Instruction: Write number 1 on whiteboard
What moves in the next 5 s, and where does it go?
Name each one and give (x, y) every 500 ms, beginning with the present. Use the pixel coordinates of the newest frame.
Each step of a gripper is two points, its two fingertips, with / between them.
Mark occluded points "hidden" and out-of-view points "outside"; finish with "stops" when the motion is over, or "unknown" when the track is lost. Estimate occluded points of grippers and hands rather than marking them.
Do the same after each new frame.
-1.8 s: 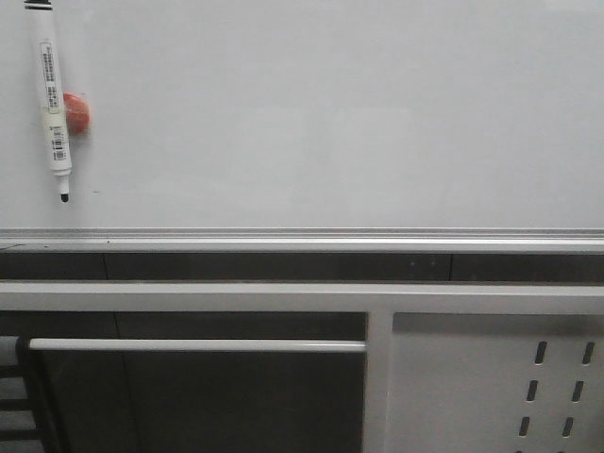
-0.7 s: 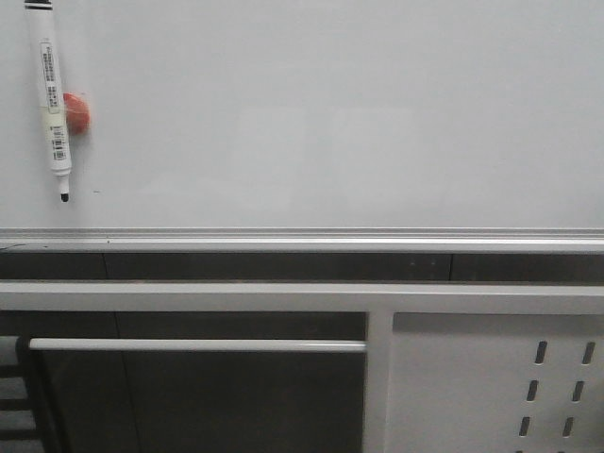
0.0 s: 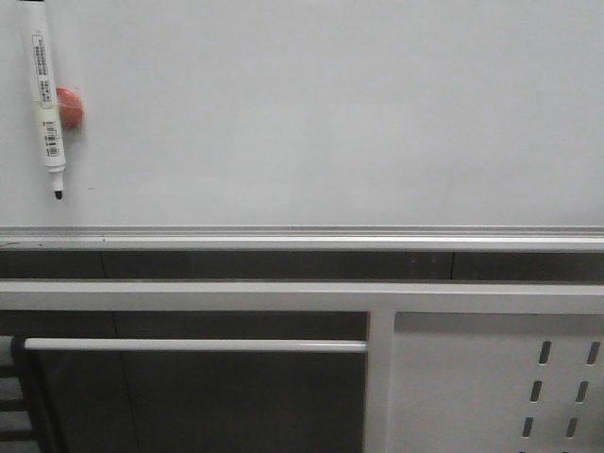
white marker with red magnet: (48, 93) (50, 94) (52, 94) (53, 94) (56, 95) (62, 96) (67, 96) (67, 95) (69, 95) (80, 91) (130, 70)
robot's left gripper: outside outside outside (4, 101)/(52, 100) (39, 137)/(87, 132) (43, 150)/(89, 141) (66, 167)/(96, 163) (77, 165)/(109, 162) (78, 162)/(121, 157) (82, 161)/(93, 160) (107, 76)/(117, 78)

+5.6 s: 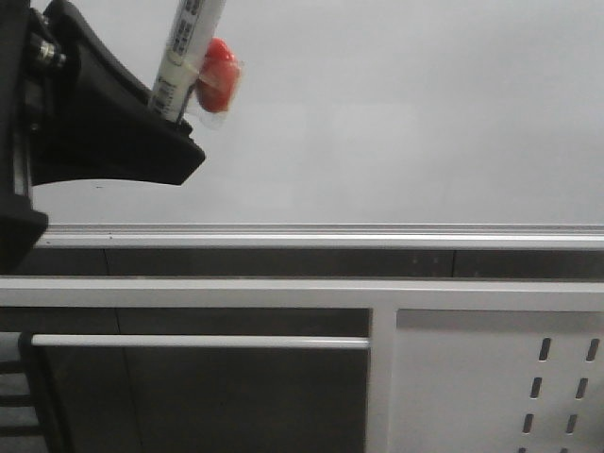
white marker with red magnet: (190, 45) (213, 61) (211, 59) (210, 51) (205, 78) (193, 80) (193, 8) hidden hidden hidden hidden
robot's left gripper: (172, 146)/(177, 158) (181, 166)/(183, 181) (180, 167)/(183, 181) (186, 159)/(189, 173) (176, 169)/(180, 188) outside outside stops

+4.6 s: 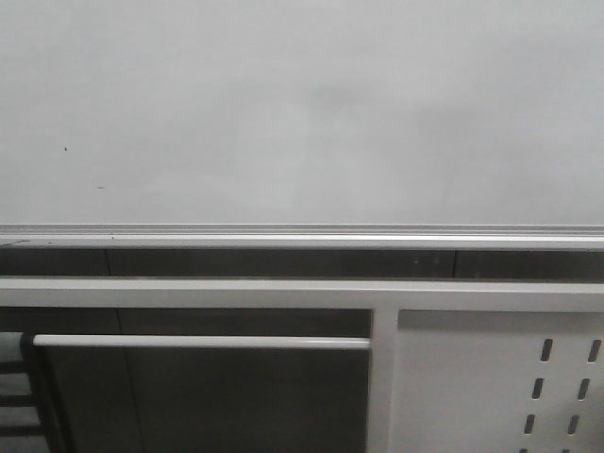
white marker with red magnet: hidden hidden hidden hidden (379, 30) (380, 31) (382, 31) (383, 32) (396, 121) hidden hidden
robot's right gripper: outside outside outside outside outside outside outside outside (456, 97)/(470, 84) (455, 68)/(470, 55) outside

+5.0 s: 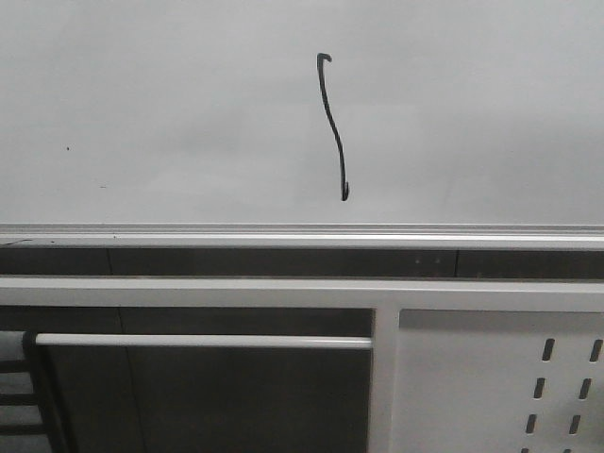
white marker with red magnet: hidden (49, 13) (28, 23) hidden hidden hidden hidden hidden hidden hidden hidden

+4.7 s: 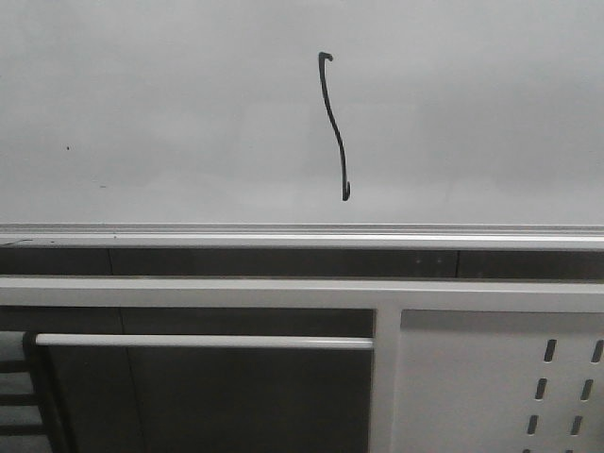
white marker with red magnet: hidden hidden hidden (160, 29) (181, 49) (189, 60) (193, 67) (198, 72) (209, 71) (216, 69) (210, 71)
robot's left gripper: outside outside (125, 29)/(137, 25) (165, 65)/(177, 61) (197, 100)/(210, 98) (190, 79)/(203, 75) (188, 119)/(200, 115) (206, 119)/(217, 115) (215, 116)/(227, 116) (219, 112)/(230, 112) (213, 115)/(225, 114)

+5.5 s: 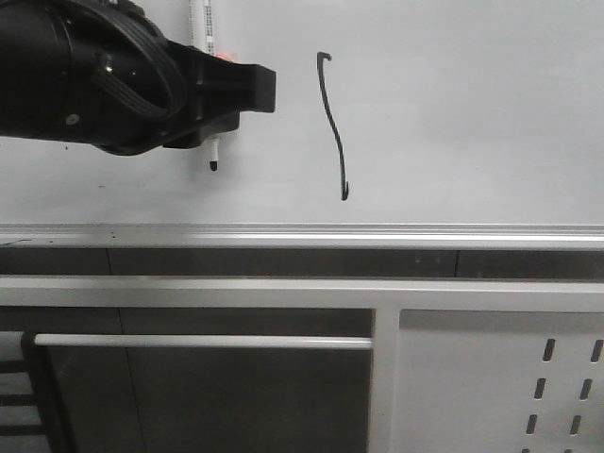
robot's left gripper: (213, 111)/(230, 110) (201, 116)/(243, 112) outside outside stops

